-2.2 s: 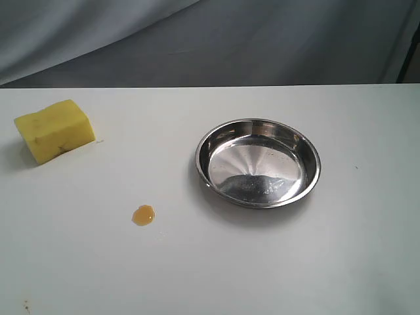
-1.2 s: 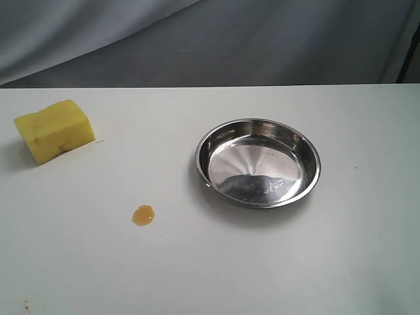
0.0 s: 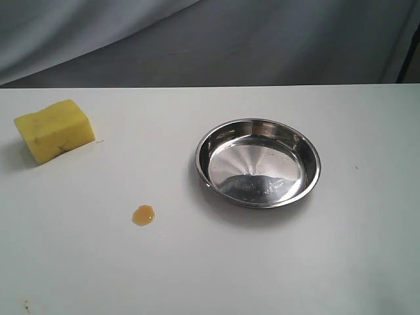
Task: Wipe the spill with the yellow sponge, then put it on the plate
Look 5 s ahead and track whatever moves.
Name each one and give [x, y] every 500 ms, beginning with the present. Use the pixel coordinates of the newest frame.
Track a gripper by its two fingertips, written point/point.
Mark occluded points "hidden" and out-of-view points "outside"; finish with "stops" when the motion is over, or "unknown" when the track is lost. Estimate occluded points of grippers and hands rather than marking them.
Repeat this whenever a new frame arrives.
robot's left gripper: outside outside outside outside outside outside outside outside outside/[16, 109] outside/[39, 125] [5, 111]/[54, 115]

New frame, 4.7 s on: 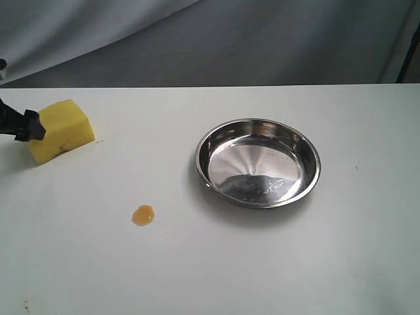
yellow sponge: [54, 131] [54, 131] [56, 131] [56, 131] [64, 134] [92, 132] [95, 132] [100, 136] [92, 157] [62, 190] [64, 204]
robot's left gripper: outside/[46, 133] [21, 117]/[68, 117] [32, 124]/[75, 122] [52, 123]/[54, 123] [65, 128]/[67, 128] [132, 128]/[134, 129] [72, 128]/[73, 129] [97, 131]/[99, 131] [97, 170]/[98, 171] [49, 192]/[50, 193] [68, 199]/[69, 201]

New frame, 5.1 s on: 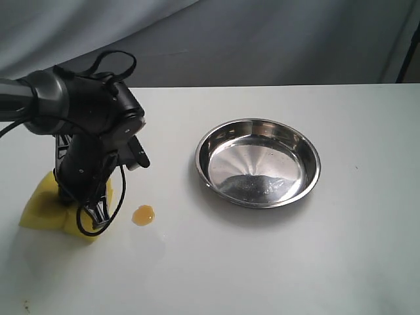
yellow sponge: [66, 205] [68, 203] [85, 206] [97, 209] [100, 210] [100, 210] [102, 211] [112, 214] [114, 215] [147, 220] [157, 225]
robot's left gripper: [69, 199]/[70, 201] [79, 196]/[79, 198] [99, 197]/[100, 199] [113, 201]/[113, 203] [117, 203]/[117, 204] [117, 203]/[117, 204] [117, 203]/[117, 205] [131, 209]/[131, 211] [133, 211]/[133, 213] [152, 227]/[151, 229] [169, 239]/[169, 241]

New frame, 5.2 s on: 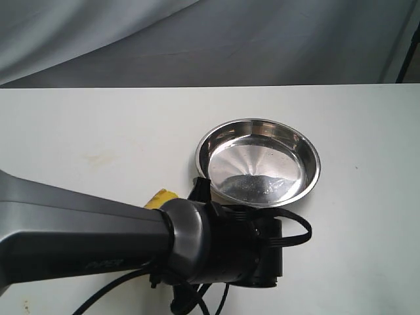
yellow sponge: [161, 226] [138, 214] [114, 199] [93, 175] [77, 155] [77, 155] [79, 155] [86, 153] [82, 157] [140, 201] [170, 222]
robot's left gripper: [176, 244]/[176, 245] [172, 244]/[172, 244] [134, 224]/[134, 224] [101, 195]/[101, 195] [114, 188]/[114, 188] [127, 145]/[128, 146] [41, 113]/[86, 128] [56, 142]/[102, 153] [85, 159]/[92, 161] [141, 205]/[146, 208] [177, 227]/[181, 231]

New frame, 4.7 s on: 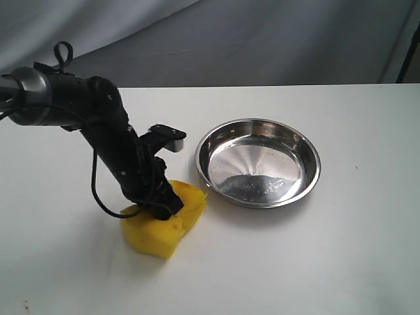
yellow sponge: [163, 218] [161, 215] [106, 171] [46, 156] [70, 162] [102, 184] [132, 200] [157, 208] [183, 216] [188, 171] [214, 132]
robot's left gripper: [166, 219]/[171, 223] [167, 222]/[172, 226] [103, 168]/[107, 173] [44, 154]/[49, 157] [81, 163]/[84, 167] [121, 188]/[123, 193] [142, 206]/[144, 212] [171, 238]/[173, 244] [194, 228]/[197, 233] [189, 166]/[192, 170] [225, 115]/[229, 118]

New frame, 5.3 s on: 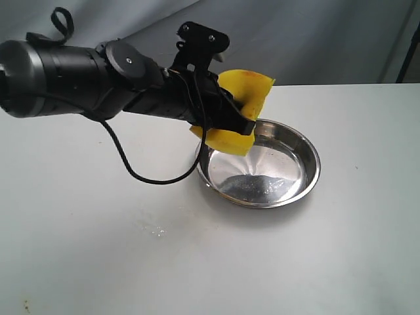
yellow sponge: [233, 112] [250, 118] [258, 138] [266, 159] stops
robot's left gripper: [238, 111]/[242, 113] [254, 117]/[258, 118] [257, 131]/[272, 137] [242, 122]/[284, 144] [233, 41]/[258, 55] [136, 34]/[136, 34] [46, 17]/[46, 17] [33, 1]/[33, 1] outside outside outside

